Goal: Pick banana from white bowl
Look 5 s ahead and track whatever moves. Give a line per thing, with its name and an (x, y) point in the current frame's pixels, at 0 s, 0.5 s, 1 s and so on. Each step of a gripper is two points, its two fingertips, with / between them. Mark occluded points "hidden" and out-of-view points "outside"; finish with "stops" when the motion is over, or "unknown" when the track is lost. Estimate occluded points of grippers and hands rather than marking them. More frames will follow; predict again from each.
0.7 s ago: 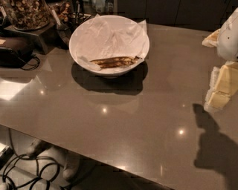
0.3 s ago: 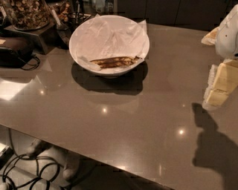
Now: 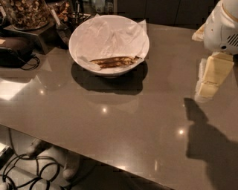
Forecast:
robot gripper with yellow fingers: (200, 100)/(194, 39) (191, 94)/(184, 34) (180, 86)/(173, 30) (166, 76)/(162, 25) (153, 66)/(150, 21) (143, 58)/(142, 16) (132, 54)/(132, 16) (123, 55)/(125, 21) (122, 63)/(124, 31) (122, 69)/(124, 40) (121, 69)/(124, 45)

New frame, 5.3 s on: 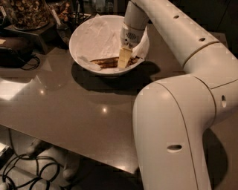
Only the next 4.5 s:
overripe brown banana: (115, 62) (116, 62) (118, 63) (117, 57) (117, 54) (117, 52) (117, 50) (115, 54) (115, 53) (117, 56)
robot gripper with yellow fingers: (121, 69)/(123, 47) (122, 66)/(123, 56) (123, 65)/(124, 56) (124, 60)/(125, 51) (124, 57)/(125, 49) (124, 56)/(125, 47) (125, 55)/(126, 46) (123, 59)/(125, 49) (123, 58)/(125, 47) (125, 63)/(127, 51)

